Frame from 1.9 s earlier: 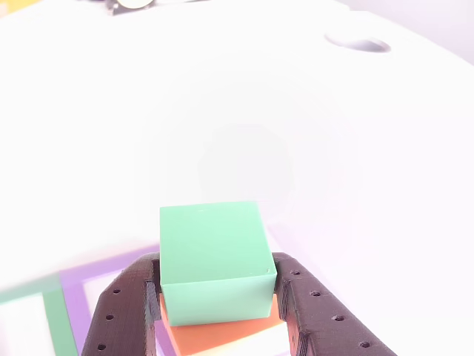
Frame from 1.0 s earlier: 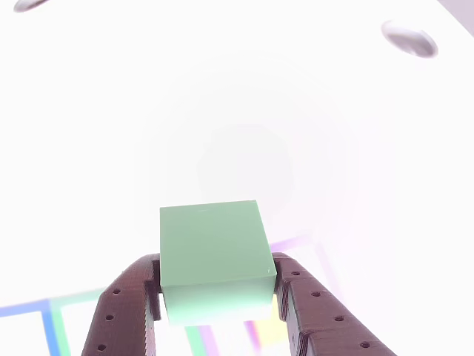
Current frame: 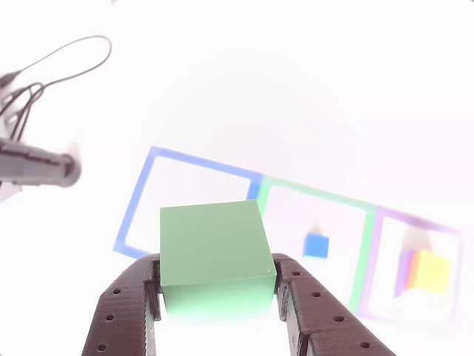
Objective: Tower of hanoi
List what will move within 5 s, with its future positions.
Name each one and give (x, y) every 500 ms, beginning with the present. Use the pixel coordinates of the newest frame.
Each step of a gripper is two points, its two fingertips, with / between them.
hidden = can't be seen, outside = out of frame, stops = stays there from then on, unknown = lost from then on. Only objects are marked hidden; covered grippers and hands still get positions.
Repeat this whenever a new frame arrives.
green cube: (216, 263) (216, 263) (216, 263) (216, 263) (216, 263) (216, 266) (192, 296) (136, 348) (118, 220) (81, 205) (16, 208)
small blue cube: (315, 246) (398, 291) (457, 329) (473, 330) hidden hidden hidden hidden (268, 237) (209, 191) (155, 187)
orange block: (429, 271) hidden hidden hidden hidden hidden hidden hidden (410, 243) (342, 175) (337, 150)
black two-finger gripper: (155, 257)/(277, 256) (155, 256)/(277, 255) (155, 256)/(277, 255) (155, 255)/(277, 254) (155, 255)/(277, 254) (136, 256)/(276, 254) (116, 258)/(275, 255) (139, 257)/(274, 255) (231, 260)/(273, 255) (205, 259)/(273, 255) (100, 259)/(274, 255)

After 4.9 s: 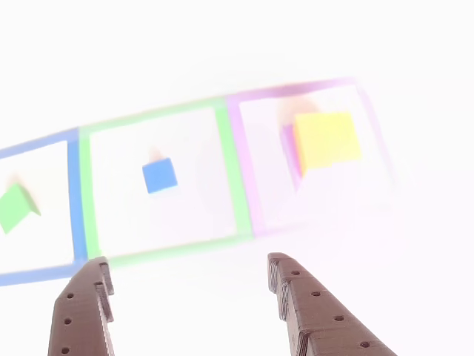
green cube: (16, 208) hidden hidden hidden hidden hidden hidden hidden hidden hidden (139, 242)
small blue cube: (159, 177) (138, 228) (167, 258) (177, 279) (178, 280) (195, 291) (207, 274) (231, 282) stops
orange block: (326, 144) (379, 174) (422, 208) (462, 227) (473, 225) (473, 234) (473, 219) hidden hidden hidden (423, 249)
black two-finger gripper: (102, 259)/(274, 255) (89, 261)/(274, 254) (89, 260)/(274, 254) (89, 260)/(274, 254) (89, 260)/(274, 254) (89, 260)/(274, 254) (107, 258)/(274, 254) (184, 255)/(273, 254) (188, 255)/(274, 254) stops

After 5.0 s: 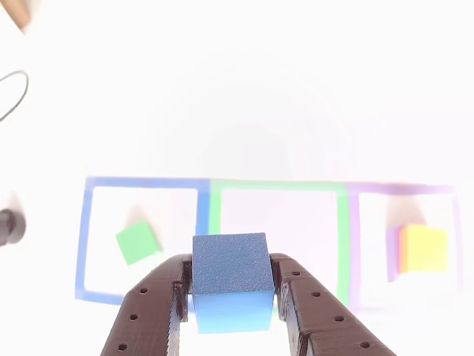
green cube: (139, 242) (206, 192) (239, 223) (246, 321) (243, 353) (233, 347) (230, 336) (231, 328) (220, 327) (215, 334) hidden
small blue cube: (233, 283) (233, 283) (233, 282) (233, 282) (233, 282) (233, 282) (233, 282) (233, 282) (223, 286) (218, 297) hidden
orange block: (423, 249) (459, 249) hidden hidden hidden hidden hidden hidden hidden hidden hidden
black two-finger gripper: (188, 257)/(274, 256) (188, 257)/(274, 255) (188, 256)/(274, 255) (188, 256)/(274, 255) (188, 256)/(274, 255) (188, 256)/(274, 254) (188, 256)/(274, 254) (188, 255)/(274, 254) (152, 256)/(274, 254) (109, 258)/(274, 255) (121, 260)/(274, 255)

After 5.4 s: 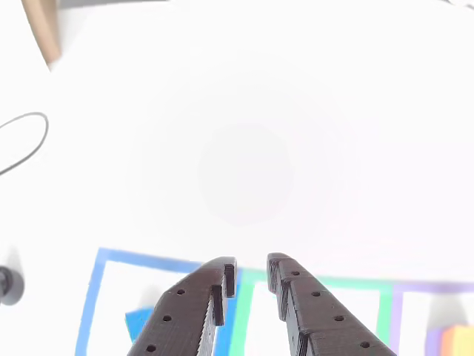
green cube: (152, 335) (96, 264) (49, 301) hidden hidden hidden hidden hidden hidden hidden hidden
small blue cube: (144, 326) (87, 260) (39, 300) hidden hidden hidden hidden hidden hidden hidden hidden
orange block: (467, 351) (348, 207) (249, 201) (166, 216) (143, 247) (141, 252) (139, 256) (150, 264) (163, 272) (177, 280) (189, 277)
black two-finger gripper: (231, 260)/(273, 255) (231, 260)/(273, 255) (211, 259)/(273, 256) (109, 261)/(274, 255) (10, 280)/(274, 255) (5, 286)/(274, 255) (1, 292)/(274, 255) (8, 289)/(274, 255) (19, 282)/(274, 255) (30, 276)/(274, 254) (61, 266)/(274, 254)

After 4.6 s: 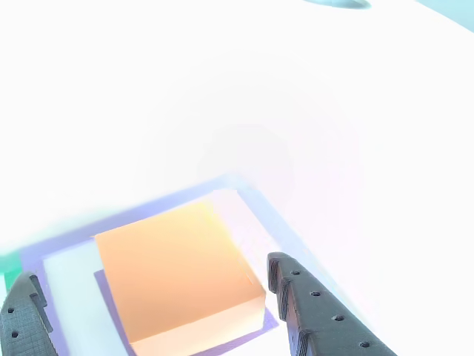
green cube: hidden hidden hidden hidden hidden (36, 293) (72, 223) (36, 240) (0, 256) hidden hidden
small blue cube: hidden hidden hidden hidden hidden (25, 285) (64, 216) (33, 227) hidden hidden hidden
orange block: (180, 282) (192, 276) (200, 279) (204, 274) (204, 274) (204, 274) (204, 274) (204, 274) (204, 274) (204, 274) (202, 298)
black two-finger gripper: (32, 274)/(274, 254) (69, 264)/(274, 254) (118, 257)/(274, 254) (128, 256)/(275, 255) (128, 257)/(275, 255) (128, 257)/(275, 255) (128, 257)/(275, 255) (128, 257)/(275, 255) (128, 257)/(275, 254) (128, 257)/(275, 254) (101, 261)/(275, 254)

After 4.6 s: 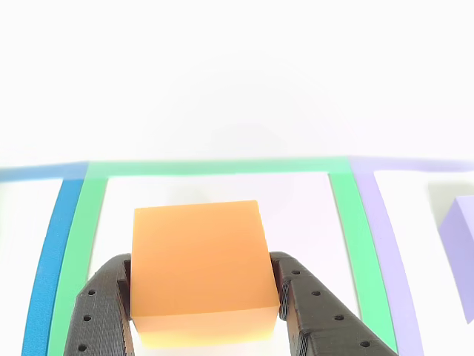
green cube: hidden hidden hidden (15, 335) (89, 232) (164, 129) (176, 147) (172, 196) (169, 245) (171, 286) (181, 310)
small blue cube: hidden hidden hidden hidden hidden (178, 99) (175, 133) (171, 175) (167, 217) (167, 252) (178, 273)
orange block: (204, 274) (201, 304) (198, 333) (207, 338) (258, 251) (310, 163) (343, 188) (372, 241) (402, 295) (438, 339) (461, 355)
black two-finger gripper: (128, 257)/(275, 254) (95, 262)/(275, 254) (61, 267)/(274, 254) (51, 270)/(274, 255) (133, 266)/(274, 255) (215, 261)/(273, 256) (180, 263)/(273, 255) (115, 266)/(274, 255) (51, 270)/(274, 254) (38, 271)/(274, 254) (38, 271)/(274, 254)

